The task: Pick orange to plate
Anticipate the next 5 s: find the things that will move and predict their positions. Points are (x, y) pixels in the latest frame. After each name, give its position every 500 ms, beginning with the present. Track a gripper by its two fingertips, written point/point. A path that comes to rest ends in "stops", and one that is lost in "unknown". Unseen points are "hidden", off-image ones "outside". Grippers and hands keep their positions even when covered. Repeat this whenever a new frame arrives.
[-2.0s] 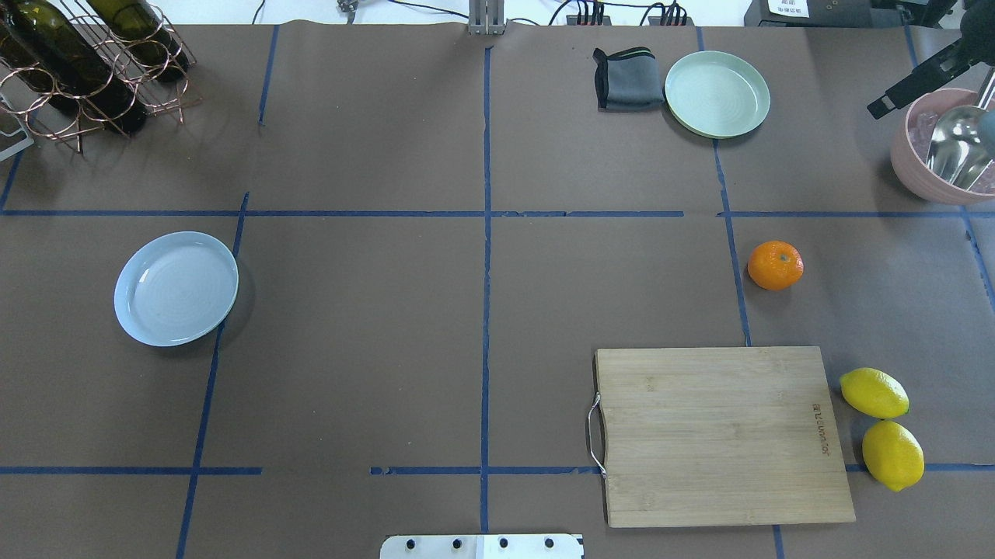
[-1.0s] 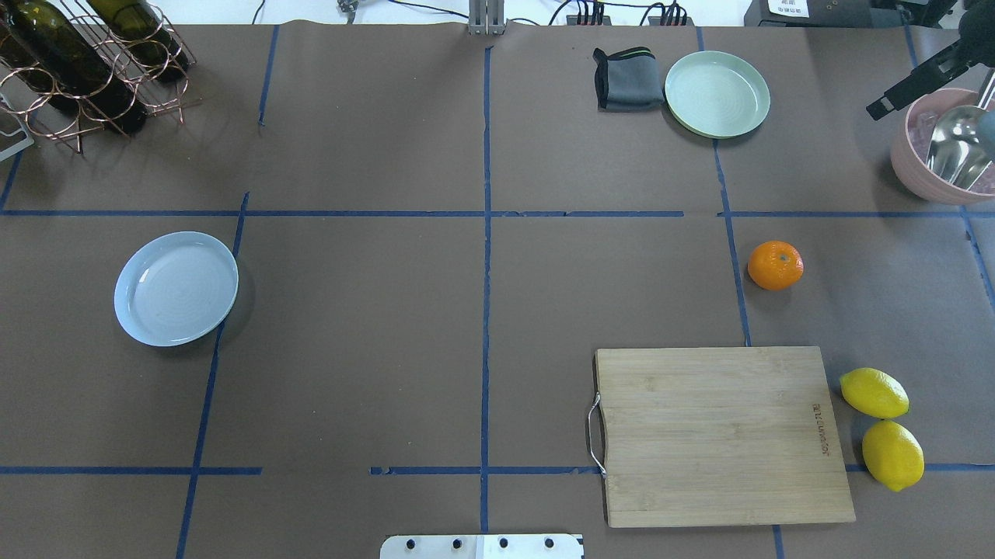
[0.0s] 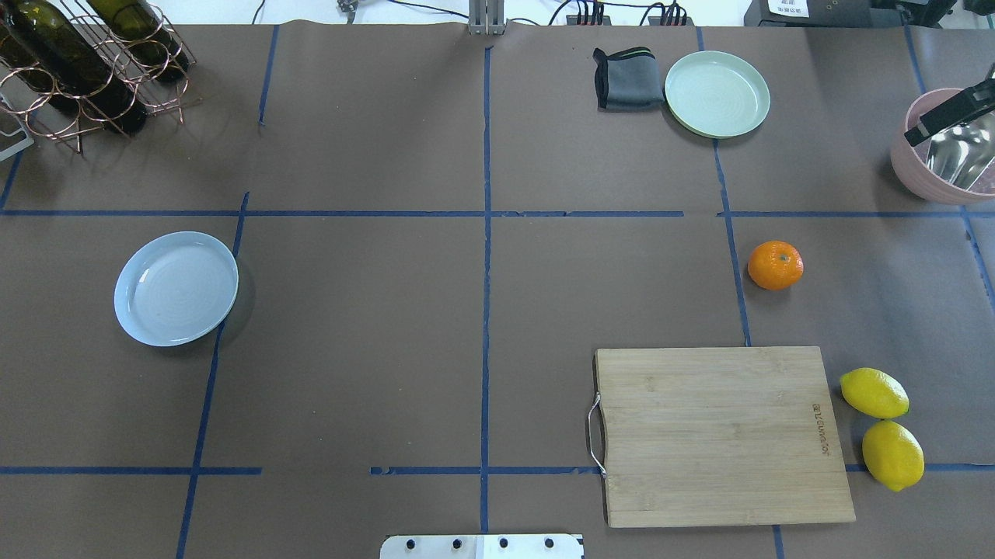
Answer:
light blue plate: (176, 289) (176, 289) (176, 289) (176, 289) (176, 289) (177, 289) (181, 289) (246, 268) (414, 268) (474, 303) (482, 307)
robot's left gripper: outside outside (18, 239)/(74, 242) (71, 261)/(123, 262) (95, 276)/(139, 278) (115, 286)/(135, 287) (120, 288)/(134, 288) (189, 260)/(190, 260) (357, 278)/(359, 278) (419, 314)/(421, 314) (427, 319)/(442, 315)
robot's right gripper: (910, 139)/(957, 121) (920, 149)/(972, 141) (922, 156)/(974, 149) (923, 162)/(974, 154) (921, 161)/(971, 153) (921, 161)/(971, 152) (920, 160)/(970, 152) (918, 157)/(968, 148) (918, 155)/(967, 147) (910, 159)/(959, 151) (865, 177)/(915, 172)

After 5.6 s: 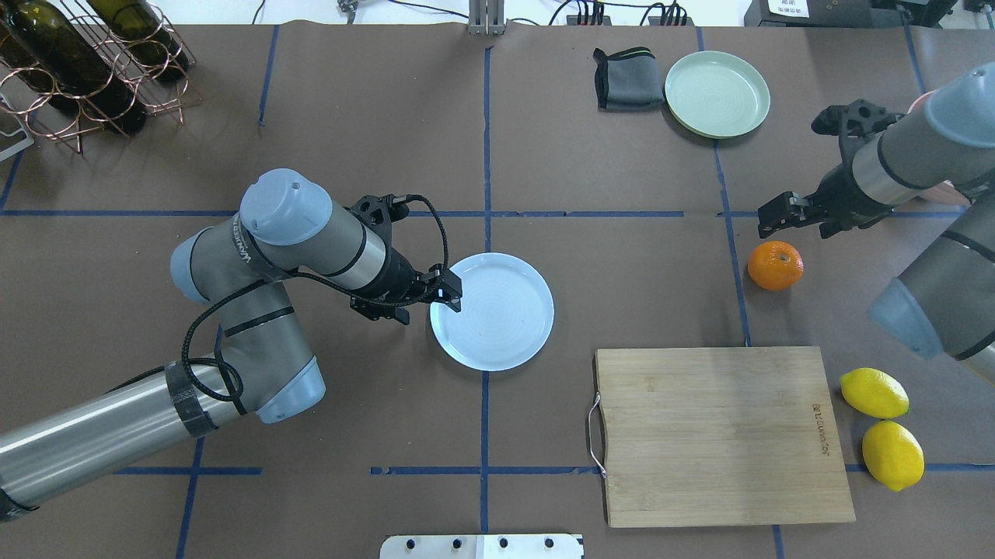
orange: (774, 266) (774, 266) (774, 266) (770, 266) (743, 270) (651, 286) (558, 302) (498, 310) (494, 304) stops
robot's left gripper: (410, 318)/(456, 307) (410, 317)/(457, 306) (409, 317)/(458, 305) (412, 316)/(461, 304) (413, 312)/(463, 299) (384, 308)/(435, 294) (363, 303)/(415, 289) (361, 304)/(413, 288) stops
robot's right gripper: (764, 232)/(820, 231) (752, 254)/(809, 253) (748, 261)/(803, 259) (746, 262)/(797, 261) (723, 253)/(767, 255) (593, 240)/(639, 250) (491, 283)/(537, 295) (476, 301)/(521, 312) (469, 292)/(514, 302) (473, 292)/(519, 302) (497, 270)/(554, 286)

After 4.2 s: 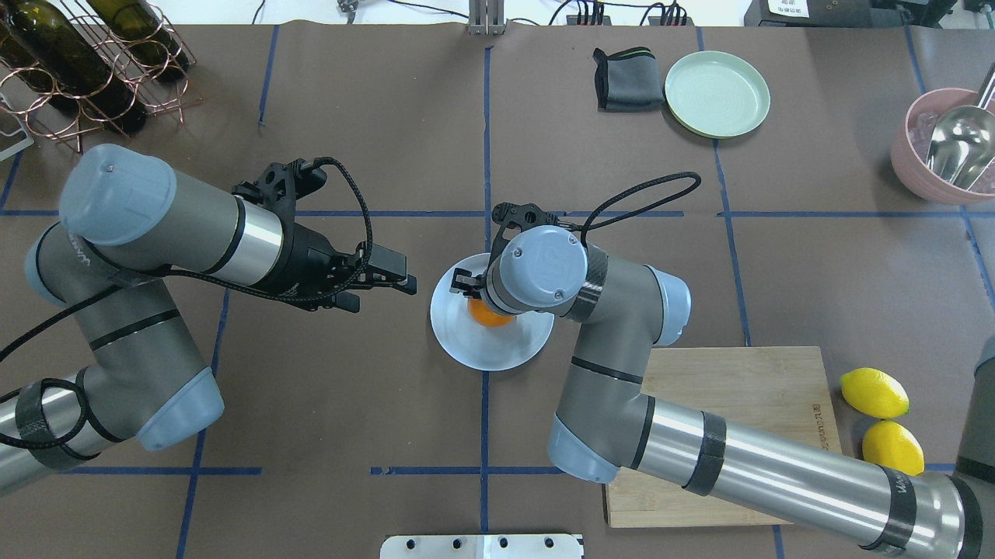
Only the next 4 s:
robot's left gripper: (361, 304)/(413, 288) (361, 303)/(413, 287) (344, 294)/(395, 278) (254, 261)/(302, 265) (68, 175)/(117, 198) outside outside outside outside
robot's right gripper: (471, 292)/(516, 302) (468, 287)/(522, 299) (539, 249)/(596, 267) (717, 171)/(774, 185) (885, 147)/(942, 142) outside outside outside outside

